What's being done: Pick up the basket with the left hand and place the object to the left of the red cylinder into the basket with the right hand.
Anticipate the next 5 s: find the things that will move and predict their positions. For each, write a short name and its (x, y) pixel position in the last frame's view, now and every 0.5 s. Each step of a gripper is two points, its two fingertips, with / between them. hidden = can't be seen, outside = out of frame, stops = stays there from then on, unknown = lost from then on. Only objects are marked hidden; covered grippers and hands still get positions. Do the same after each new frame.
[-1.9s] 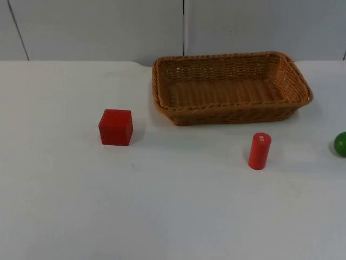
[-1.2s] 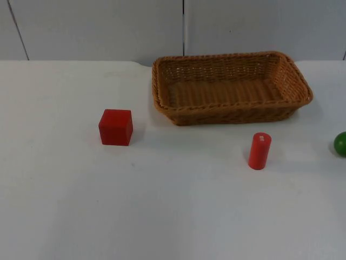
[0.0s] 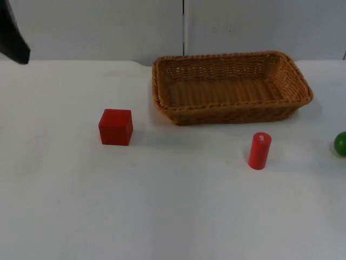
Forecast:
brown wicker basket: (231, 88) (231, 88) (231, 88) (234, 89) (243, 91) (244, 68) (250, 0) (240, 31) (199, 122) (171, 216) (170, 237)
left gripper: (0, 75)/(26, 61) (80, 37)/(133, 28) (131, 72)/(175, 62) (154, 99)/(189, 93) (171, 92)/(180, 93) (171, 87)/(181, 88) outside (139, 42)/(152, 40) (85, 115)/(100, 111) (34, 222)/(50, 219) (25, 255)/(43, 250)

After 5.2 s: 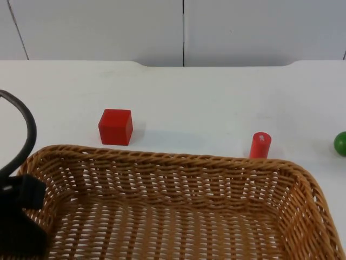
brown wicker basket: (171, 232) (171, 234) (171, 237) (171, 238) (171, 238) (171, 236) (171, 234) (173, 225) (174, 222) (174, 221) (175, 219)
red cube: (116, 127) (115, 127) (114, 128) (117, 114) (125, 80) (184, 41) (255, 1) (283, 58) (232, 132) (239, 164) (246, 197)
left gripper: (27, 251)/(44, 245) (27, 254)/(44, 248) (27, 257)/(44, 251) (27, 259)/(44, 252) (27, 258)/(44, 252) (27, 256)/(45, 250) (28, 254)/(45, 248) (31, 249)/(49, 242) (33, 246)/(50, 240) (34, 245)/(51, 238) (35, 243)/(52, 236)
right gripper: outside outside outside (106, 132)/(118, 103) (117, 85)/(125, 66) outside outside (272, 56)/(280, 30) (222, 136)/(238, 97) outside outside

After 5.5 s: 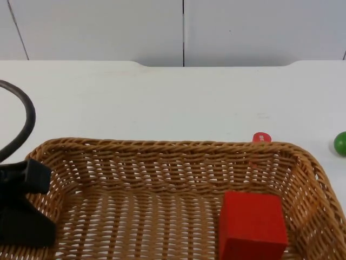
brown wicker basket: (175, 218) (172, 191) (141, 161) (113, 143) (115, 147) (117, 150) stops
red cube: (252, 230) (246, 196) (212, 169) (181, 156) stops
left gripper: (36, 241)/(54, 235) (44, 198)/(60, 192) (40, 164)/(54, 159) (32, 146)/(44, 143) outside outside outside outside outside outside outside

